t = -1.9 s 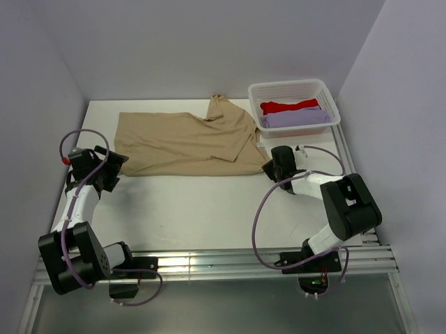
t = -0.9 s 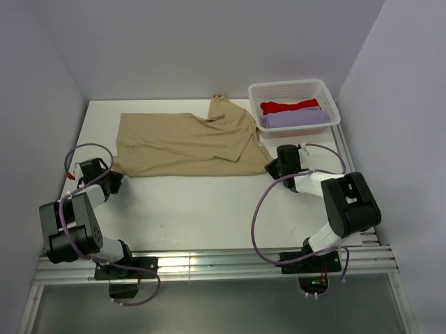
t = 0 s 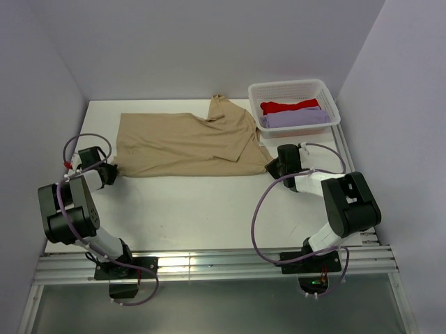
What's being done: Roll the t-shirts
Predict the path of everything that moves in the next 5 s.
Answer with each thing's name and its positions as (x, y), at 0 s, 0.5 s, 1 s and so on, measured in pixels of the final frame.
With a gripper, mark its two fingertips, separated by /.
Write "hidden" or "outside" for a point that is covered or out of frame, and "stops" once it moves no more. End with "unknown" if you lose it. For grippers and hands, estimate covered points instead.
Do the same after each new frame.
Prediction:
tan t-shirt: (194, 143) (190, 146) (189, 148) (189, 148) (189, 148) (189, 148) (190, 148) (190, 148) (188, 141) (188, 145) (191, 162)
robot's left gripper: (116, 173)/(116, 173) (101, 180)/(104, 172) (107, 186)/(111, 176) (120, 191)/(123, 184) (120, 181)/(120, 181) (115, 185)/(117, 182) (116, 184)/(117, 180) (116, 183)/(116, 183) (87, 136)/(87, 136) (95, 171)/(95, 171) (109, 196)/(109, 196)
robot's right gripper: (268, 167)/(268, 167) (268, 166)/(268, 166) (268, 167)/(268, 167) (268, 167)/(268, 167) (268, 167)/(268, 167) (269, 168)/(269, 168) (270, 166)/(270, 166) (269, 171)/(269, 171) (257, 124)/(257, 124) (266, 153)/(266, 153) (270, 183)/(270, 183)

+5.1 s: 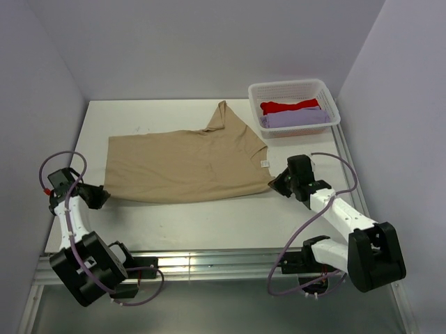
robot's left gripper: (108, 195)/(108, 195) (109, 198)/(109, 198) (107, 204)/(111, 186) (94, 182)/(102, 160) (147, 158)/(161, 145) (182, 158)/(198, 150) (198, 161)/(213, 155) (206, 164)/(217, 160) (209, 164)/(216, 162) (212, 165)/(212, 165) (211, 165)/(211, 165)
robot's right gripper: (271, 184)/(271, 184) (273, 194)/(273, 194) (274, 188)/(279, 194) (267, 165)/(274, 169) (244, 151)/(251, 151) (241, 155)/(248, 155) (245, 155)/(250, 155) (247, 156)/(247, 156) (247, 155)/(247, 155) (247, 155)/(247, 155) (246, 151)/(246, 151)

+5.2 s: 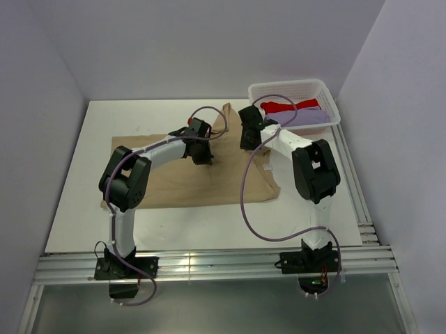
robot's left gripper: (212, 163)/(212, 163) (213, 156)/(213, 156) (210, 154)/(210, 154) (209, 147)/(209, 147) (207, 147)/(207, 147) (199, 148)/(206, 146) (136, 159)/(145, 148) (105, 179)/(111, 169) (107, 190)/(111, 184) stops
robot's right gripper: (247, 149)/(247, 149) (248, 148)/(248, 148) (247, 142)/(247, 142) (245, 135)/(245, 135) (244, 139)/(244, 139) (240, 142)/(247, 143) (196, 156)/(202, 153) (175, 186)/(178, 183) (171, 187)/(175, 184) stops

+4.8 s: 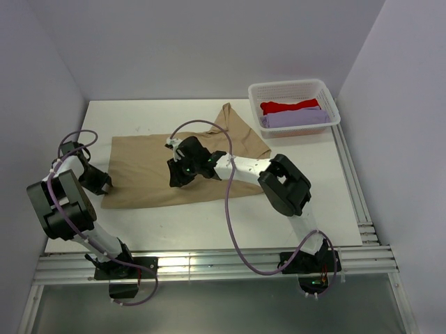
robot's left gripper: (106, 192)/(111, 186) (105, 190)/(110, 183) (109, 186)/(110, 185) (105, 181)/(105, 181) (99, 171)/(99, 171) (99, 172)/(99, 172) (101, 173)/(101, 173) (102, 172)/(102, 172) (101, 171)/(101, 171) (101, 171)/(101, 171) (97, 176)/(103, 167)
robot's right gripper: (170, 185)/(174, 183) (170, 184)/(173, 183) (170, 184)/(172, 183) (171, 184)/(172, 183) (173, 183)/(175, 181) (184, 173)/(186, 173) (206, 160)/(212, 160) (204, 158)/(211, 157) (208, 156)/(208, 156) (210, 151)/(210, 151) (206, 151)/(212, 151)

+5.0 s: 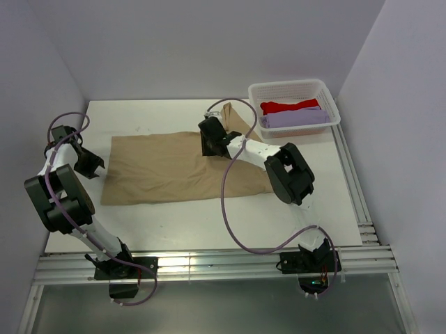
robot's left gripper: (98, 175)/(103, 168) (88, 165)/(98, 148) (101, 140)/(107, 128) (111, 143)/(116, 134) (106, 141)/(111, 133) (108, 142)/(112, 136) (109, 141)/(113, 135) (115, 137)/(115, 137) (114, 138)/(114, 138) stops
robot's right gripper: (206, 151)/(212, 150) (220, 134)/(226, 135) (224, 117)/(227, 118) (221, 113)/(227, 116) (220, 107)/(227, 112) (223, 103)/(232, 111) (222, 105)/(231, 114) (224, 108)/(233, 116) (224, 113)/(235, 118) (222, 118)/(230, 121) (223, 125)/(230, 128)

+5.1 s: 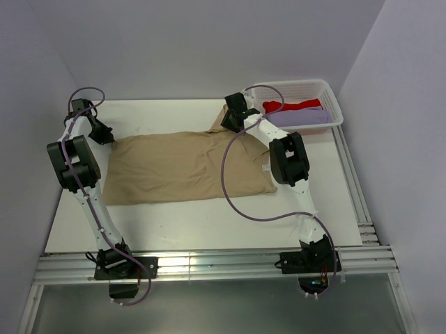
white plastic basket: (296, 108) (296, 108) (296, 108) (296, 108) (296, 108) (298, 107) (303, 107) (310, 107) stops
rolled red t-shirt: (291, 106) (291, 106) (291, 106) (291, 106) (291, 106) (293, 106) (298, 105) (306, 105) (310, 105) stops
rolled purple t-shirt: (298, 118) (298, 118) (298, 118) (298, 118) (298, 118) (300, 117) (304, 117) (312, 117) stops
robot's right gripper: (224, 126)/(229, 129) (225, 125)/(225, 125) (208, 123)/(213, 124) (226, 131)/(232, 134) (238, 126)/(243, 129) (237, 128)/(242, 131) (240, 129)/(246, 132) (257, 122)/(263, 126) (249, 127)/(256, 130) (245, 129)/(252, 131) (242, 131)/(249, 133)

